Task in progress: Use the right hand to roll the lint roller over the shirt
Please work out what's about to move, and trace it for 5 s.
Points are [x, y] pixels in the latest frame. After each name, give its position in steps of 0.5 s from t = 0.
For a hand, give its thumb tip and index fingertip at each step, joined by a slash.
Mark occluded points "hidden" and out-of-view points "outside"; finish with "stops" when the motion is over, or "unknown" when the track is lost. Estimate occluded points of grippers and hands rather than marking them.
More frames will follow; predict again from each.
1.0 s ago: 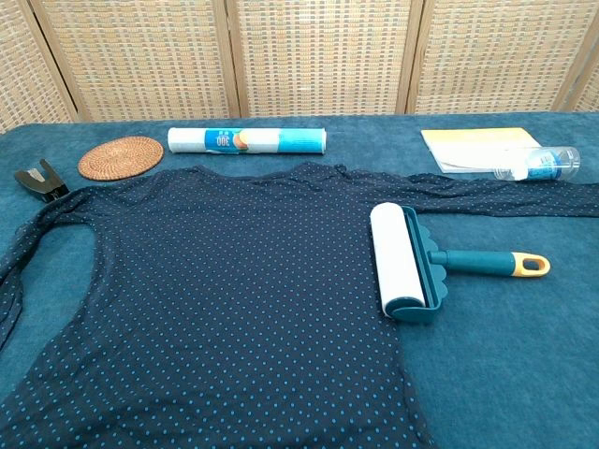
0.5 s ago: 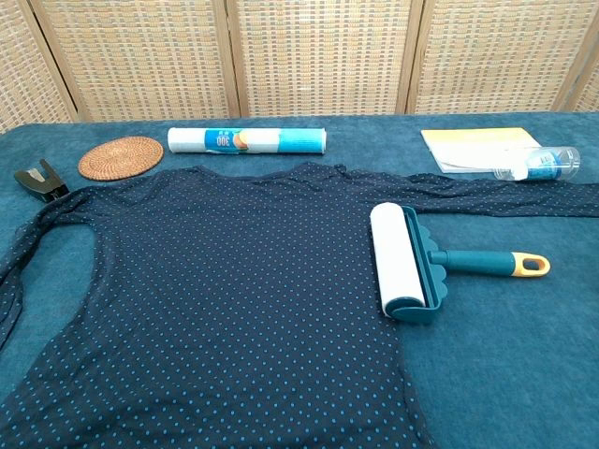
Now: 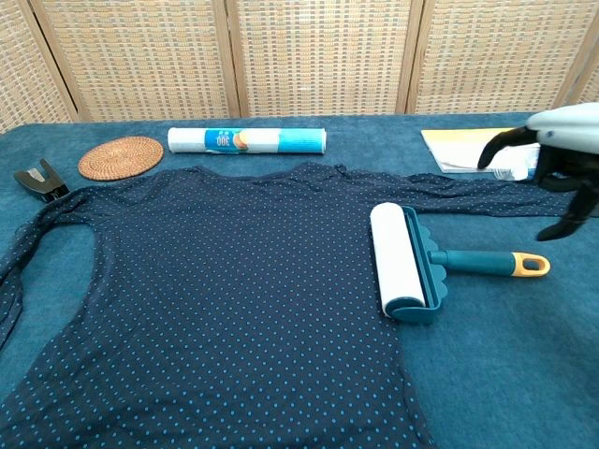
teal lint roller: [432, 263] [432, 263] [432, 263] [431, 259] [415, 232] [372, 189] [349, 201] [325, 238] [289, 284] [287, 300] [329, 254]
right robot hand: [538, 238]/[480, 167] [475, 259]/[446, 217] [486, 273]/[461, 239] [480, 279]/[463, 249] [468, 238]/[453, 215] [425, 169]/[405, 154] [394, 162]/[371, 154] [366, 192]/[342, 187] [327, 232]/[300, 228] [322, 248]/[294, 243] [365, 210]/[340, 204]

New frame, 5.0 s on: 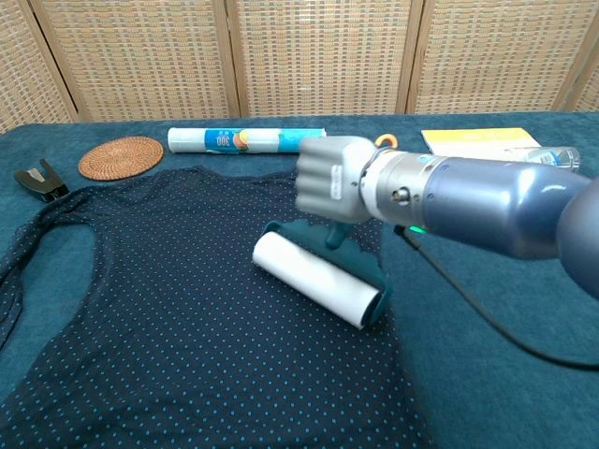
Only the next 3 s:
teal lint roller: [329, 254] [388, 213] [330, 258] [304, 300] [317, 284] [363, 239] [365, 251]
right robot hand: [365, 210]/[340, 204] [419, 172]/[397, 166] [364, 214]/[340, 208] [336, 255]/[310, 248] [347, 241]/[322, 233] [395, 195]/[362, 185] [401, 187]/[328, 165]

